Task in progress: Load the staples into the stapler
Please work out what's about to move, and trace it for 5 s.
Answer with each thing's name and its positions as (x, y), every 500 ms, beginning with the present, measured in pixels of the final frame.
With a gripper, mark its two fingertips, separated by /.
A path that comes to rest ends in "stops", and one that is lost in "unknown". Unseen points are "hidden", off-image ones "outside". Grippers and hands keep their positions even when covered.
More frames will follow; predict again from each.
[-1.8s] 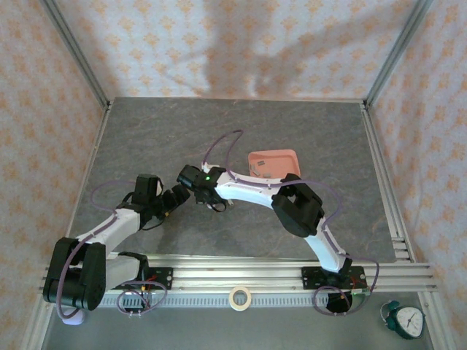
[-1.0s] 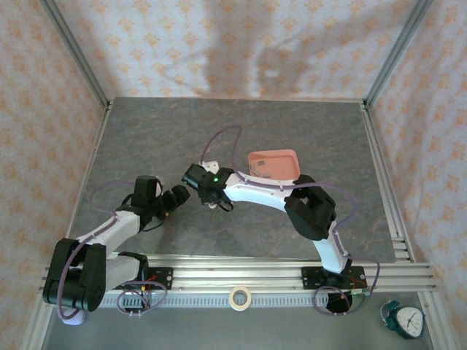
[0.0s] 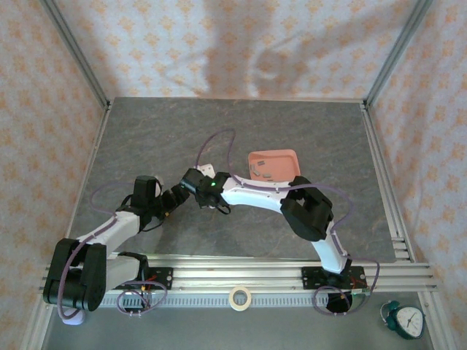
robot's left gripper: (174, 206)/(188, 195) (174, 206)/(188, 195) (174, 206)/(188, 195) (174, 206)/(188, 195) (174, 206)/(188, 195) (174, 206)/(188, 195) (174, 206)/(188, 194) (176, 204)/(189, 193) (185, 171)/(199, 166) (200, 168)/(211, 166) (206, 172)/(216, 170)
robot's right gripper: (209, 194)/(211, 194) (210, 196)/(213, 195) (211, 196)/(213, 195) (212, 195)/(214, 194) (211, 195)/(213, 195) (211, 196)/(214, 195) (209, 196)/(215, 195) (216, 186)/(223, 185) (226, 194)/(232, 196) (223, 196)/(230, 199) (223, 197)/(229, 200)

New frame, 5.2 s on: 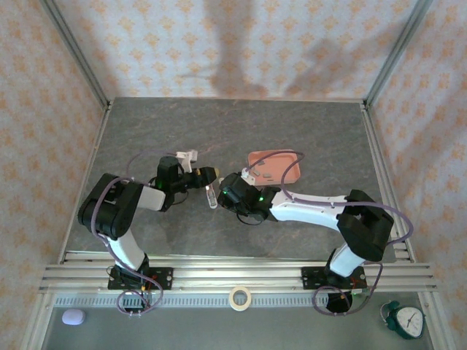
robot's left gripper: (210, 173)/(218, 171) (211, 176)/(217, 176) (213, 182)/(218, 182) (205, 185)/(212, 186) (197, 199)/(204, 197) (203, 200)/(211, 195) (207, 203)/(214, 199) (207, 204)/(213, 202) (202, 204)/(211, 201) (201, 181)/(216, 179) (216, 163)/(232, 164)
robot's right gripper: (223, 197)/(229, 200) (223, 197)/(229, 200) (223, 197)/(229, 200) (221, 197)/(228, 200) (219, 195)/(226, 198) (221, 197)/(227, 200) (222, 198)/(229, 201) (223, 198)/(230, 201) (223, 196)/(230, 199) (232, 194)/(238, 197) (239, 194)/(246, 200)

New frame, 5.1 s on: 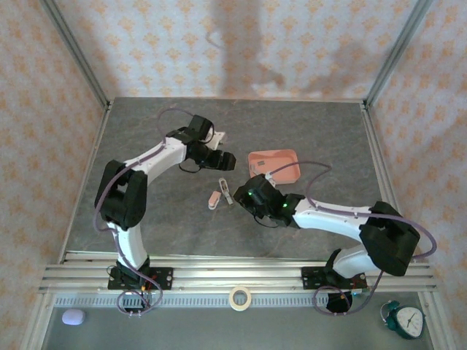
robot's left gripper: (218, 165)/(234, 167) (223, 178)/(235, 181) (227, 180)/(236, 183) (230, 187)/(238, 191) (224, 190)/(235, 195) (207, 183)/(220, 184) (204, 184)/(217, 184) (203, 185)/(217, 185) (201, 181)/(215, 182) (168, 162)/(194, 161) (141, 168)/(169, 166)
robot's right gripper: (238, 194)/(245, 200) (235, 200)/(241, 206) (233, 204)/(239, 210) (234, 205)/(239, 210) (234, 203)/(240, 208) (225, 190)/(233, 195) (231, 196)/(238, 201) (231, 201)/(235, 204) (231, 199)/(238, 204) (242, 178)/(261, 186) (290, 152)/(316, 160)

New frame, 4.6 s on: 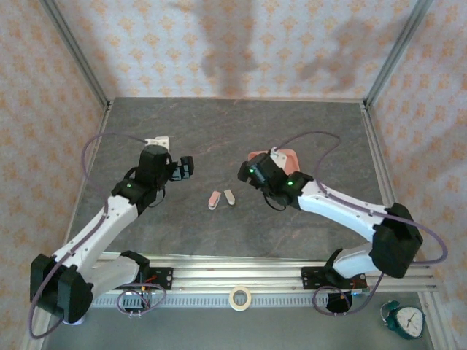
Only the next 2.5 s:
robot's left gripper: (160, 160)/(187, 159) (139, 169)/(167, 166) (135, 169)/(162, 165) (134, 164)/(160, 159) stops
robot's right gripper: (246, 170)/(270, 180) (295, 154)/(321, 160) (313, 151)/(339, 157) (315, 159)/(341, 164) stops

